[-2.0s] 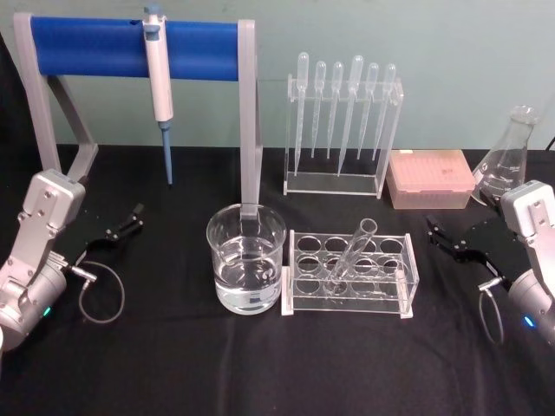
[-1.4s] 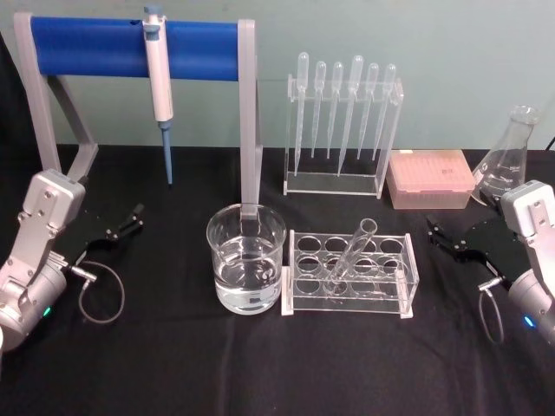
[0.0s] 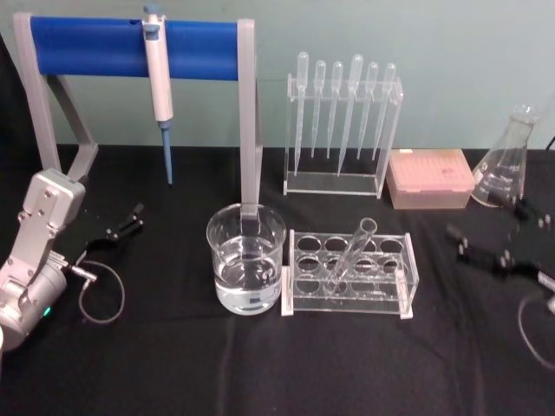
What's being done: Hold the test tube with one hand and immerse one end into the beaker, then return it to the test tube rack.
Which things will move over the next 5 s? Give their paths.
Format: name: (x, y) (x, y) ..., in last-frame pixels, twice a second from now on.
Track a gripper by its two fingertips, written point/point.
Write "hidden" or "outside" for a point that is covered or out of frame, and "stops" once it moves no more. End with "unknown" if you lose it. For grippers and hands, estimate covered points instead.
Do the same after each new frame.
glass test tube: (349, 257) (349, 257) (349, 257) (349, 257) (349, 257) (349, 257) (351, 257) (353, 251) (357, 238) (361, 215) (362, 193)
robot's right gripper: (449, 237)/(489, 201) (413, 302)/(434, 249) (369, 307)/(387, 251) (347, 279)/(368, 228) (338, 268)/(360, 221) (336, 263)/(358, 220) (341, 252)/(353, 229) (348, 243)/(354, 231) (350, 229)/(356, 217) (353, 202)/(359, 188) (351, 178)/(356, 163)

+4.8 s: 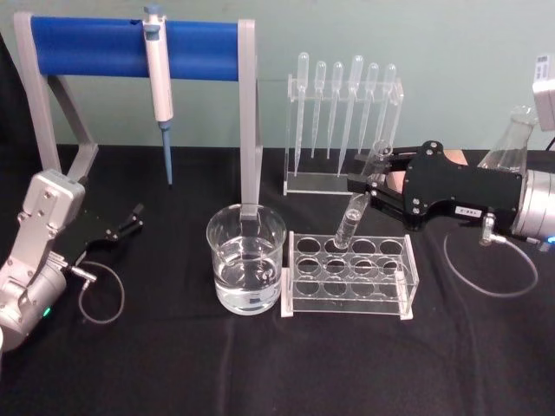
glass test tube: (362, 195) (362, 190) (362, 185) (362, 185) (362, 185) (362, 185) (362, 185) (361, 183) (331, 166) (296, 160) (278, 187)
robot's right gripper: (352, 184)/(358, 170) (352, 174)/(357, 160) (351, 174)/(356, 160) (351, 174)/(356, 160) (351, 174)/(356, 160) (351, 174)/(356, 160) (351, 174)/(356, 160) (351, 174)/(356, 160) (330, 148)/(334, 133) (266, 140)/(271, 124) (248, 173)/(253, 158)

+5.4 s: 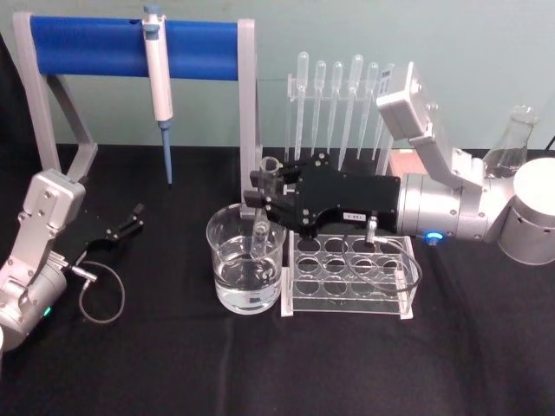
glass test tube: (264, 208) (259, 225) (256, 236) (257, 242) stops
robot's right gripper: (251, 201)/(255, 186) (246, 219)/(250, 205) (244, 230)/(248, 216) (244, 235)/(249, 221) stops

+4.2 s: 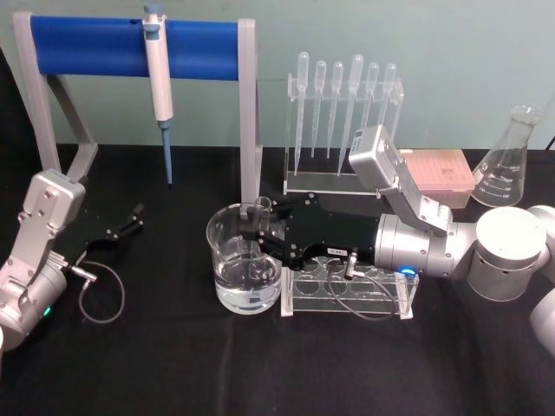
glass test tube: (258, 242) (258, 242) (258, 242) (258, 242) (258, 242) (258, 242) (258, 242) (258, 242) (261, 217) (276, 177) (324, 162)
robot's right gripper: (247, 234)/(252, 221) (247, 234)/(252, 221) (247, 234)/(252, 221) (247, 234)/(252, 221) (247, 234)/(252, 221) (247, 234)/(252, 221) (247, 234)/(252, 221) (247, 234)/(252, 221) (249, 212)/(254, 199) (264, 166)/(269, 152) (312, 144)/(318, 129)

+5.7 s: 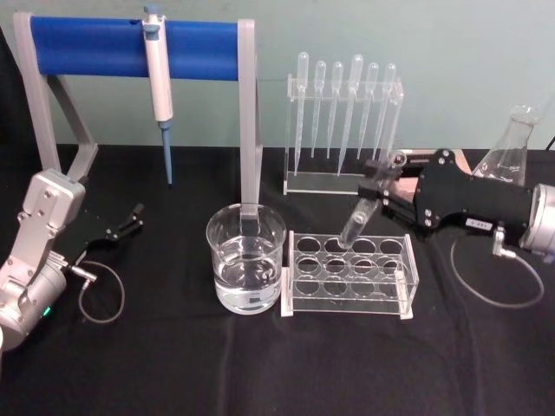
glass test tube: (371, 200) (366, 214) (361, 227) (356, 240) (351, 254) (351, 256) stops
robot's right gripper: (363, 192)/(368, 177) (362, 217)/(366, 201) (351, 223)/(355, 209) (347, 234)/(351, 220) (344, 248)/(348, 235) (345, 250)/(349, 236) (340, 256)/(350, 227) (339, 255)/(359, 201) (373, 198)/(407, 148) (440, 182)/(495, 159) (446, 193)/(501, 175)

